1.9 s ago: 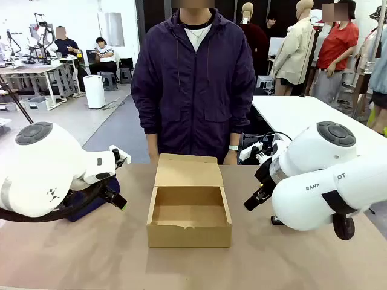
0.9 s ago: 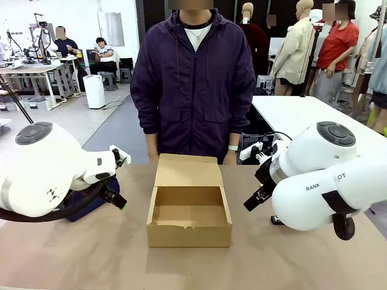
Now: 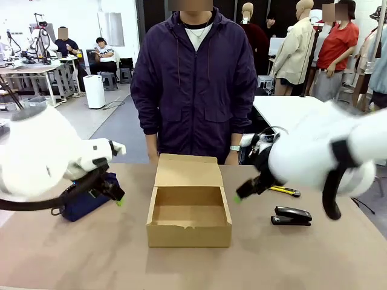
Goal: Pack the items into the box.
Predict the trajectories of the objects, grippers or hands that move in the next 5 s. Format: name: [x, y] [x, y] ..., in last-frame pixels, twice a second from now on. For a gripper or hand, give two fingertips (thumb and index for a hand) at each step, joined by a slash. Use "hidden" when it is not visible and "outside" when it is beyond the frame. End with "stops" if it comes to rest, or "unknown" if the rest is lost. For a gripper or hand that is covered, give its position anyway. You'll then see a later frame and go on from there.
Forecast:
hand on the left: [158, 169]/[156, 176] [159, 169]/[157, 176] [168, 159]/[163, 166] [132, 108]/[122, 100] [120, 147]/[107, 160] [119, 146]/[106, 159] [118, 145]/[105, 159] [130, 152]/[120, 163] [142, 158]/[135, 167] [154, 165]/[151, 172] [169, 165]/[166, 172]
hand on the right: [226, 169]/[230, 175] [226, 169]/[230, 175] [224, 169]/[228, 175] [219, 167]/[223, 173] [215, 164]/[218, 170] [213, 163]/[216, 169] [213, 163]/[216, 169] [215, 164]/[219, 170] [218, 166]/[221, 172] [220, 167]/[224, 173] [230, 169]/[233, 175]
robot's left gripper: [122, 203]/[100, 195] [65, 141]/[56, 158] outside outside outside outside [57, 148]/[40, 161] [73, 166]/[50, 161] [76, 162]/[52, 158] [78, 167]/[52, 164] [89, 174]/[63, 173]
robot's right gripper: [257, 193]/[237, 200] [315, 154]/[299, 135] outside outside stops

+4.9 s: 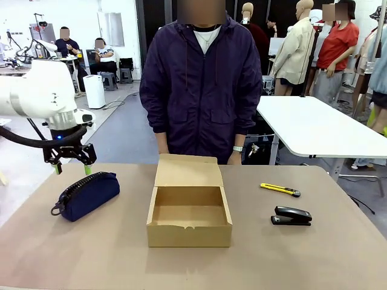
navy blue pencil case: [88, 196] [88, 196] [88, 196] [88, 196] [88, 196] [88, 196] [88, 196] [87, 196] [83, 193] [70, 179] [56, 161]
hand on the left: [169, 165]/[166, 172] [172, 166]/[169, 172] [158, 169]/[155, 175] [157, 169]/[154, 175] [157, 168]/[154, 175] [157, 166]/[154, 173] stops
hand on the right: [228, 169]/[231, 175] [237, 170]/[239, 176] [223, 171]/[226, 177] [220, 170]/[224, 176] [219, 168]/[223, 174] [223, 167]/[227, 173] [226, 166]/[230, 172] stops
robot's left gripper: [87, 174]/[61, 173] [94, 170]/[75, 163] [100, 169]/[92, 156] [99, 177]/[89, 165] [99, 196]/[89, 186] [99, 201]/[89, 192] [96, 199]/[90, 195] [92, 197]/[91, 197] [89, 196]/[89, 196] [62, 162]/[61, 162] [58, 158]/[57, 158]

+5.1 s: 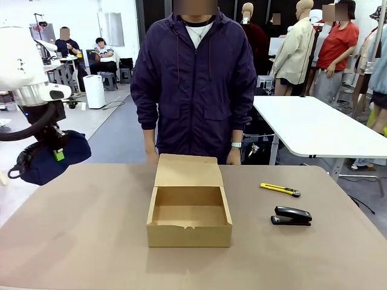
navy blue pencil case: [53, 158] [106, 154] [160, 149] [192, 164] [192, 164] [195, 192] [192, 202] [189, 213] [190, 217] stops
robot's left gripper: [60, 159]/[59, 159] [93, 144]/[92, 143] [167, 142]/[167, 140] [198, 168]/[198, 167] [197, 169]/[197, 167] [200, 194]/[200, 193] [194, 213]/[194, 212] [193, 222]/[193, 221] [195, 223]/[196, 218] [191, 202]/[194, 189] [149, 175]/[147, 166]

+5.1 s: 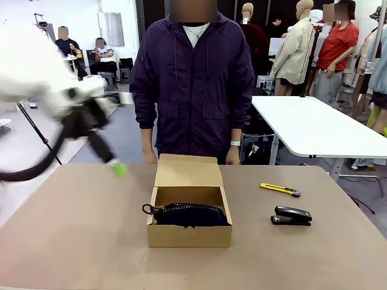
hand on the left: [155, 163]/[152, 170] [156, 163]/[153, 170] [156, 163]/[152, 170] [154, 163]/[151, 170] [148, 164]/[144, 171] [142, 164]/[138, 172] [140, 165]/[136, 172] [142, 165]/[138, 172] [153, 165]/[150, 172] [157, 166]/[154, 173] [158, 167]/[155, 174]
hand on the right: [227, 163]/[230, 169] [227, 163]/[230, 169] [227, 163]/[230, 169] [223, 163]/[229, 166] [254, 148]/[264, 155] [260, 157]/[271, 171] [259, 158]/[271, 173] [258, 158]/[267, 171] [241, 157]/[242, 164] [231, 165]/[234, 171] [227, 167]/[230, 173]
robot's left gripper: [126, 175]/[125, 170] [10, 180]/[4, 196] [18, 182]/[12, 196] stops
robot's right gripper: outside outside outside outside outside outside outside [332, 156]/[308, 144] [328, 159]/[304, 149] [301, 180]/[281, 175] [301, 183]/[280, 184]

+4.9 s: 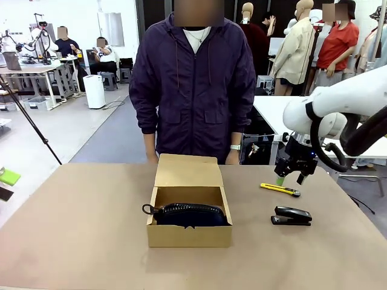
robot's right gripper: [299, 185]/[279, 185] [300, 184]/[278, 185] [300, 184]/[278, 186] [286, 176]/[276, 186] [279, 176]/[278, 189] [280, 178]/[279, 191] [277, 184]/[279, 196] [276, 184]/[279, 196] [276, 185]/[279, 195] [277, 187]/[278, 191] [277, 187]/[278, 190]

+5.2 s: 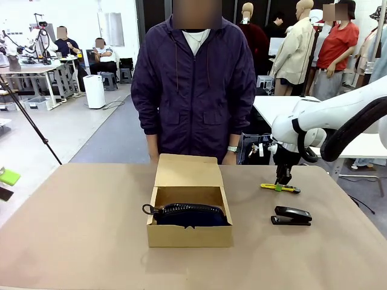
yellow utility knife: [281, 188] [292, 171] [302, 158] [304, 159] [266, 156] [213, 153] [207, 165] [201, 177] [196, 190] [193, 204] hidden
robot's right gripper: [277, 187]/[278, 190] [282, 178]/[282, 182] [300, 156]/[301, 159] [302, 159]/[303, 162] [275, 151]/[277, 154] [201, 154]/[204, 158] [187, 173]/[189, 177] [190, 175]/[192, 179] [192, 191]/[193, 195] [191, 203]/[191, 207] [191, 200]/[191, 210]

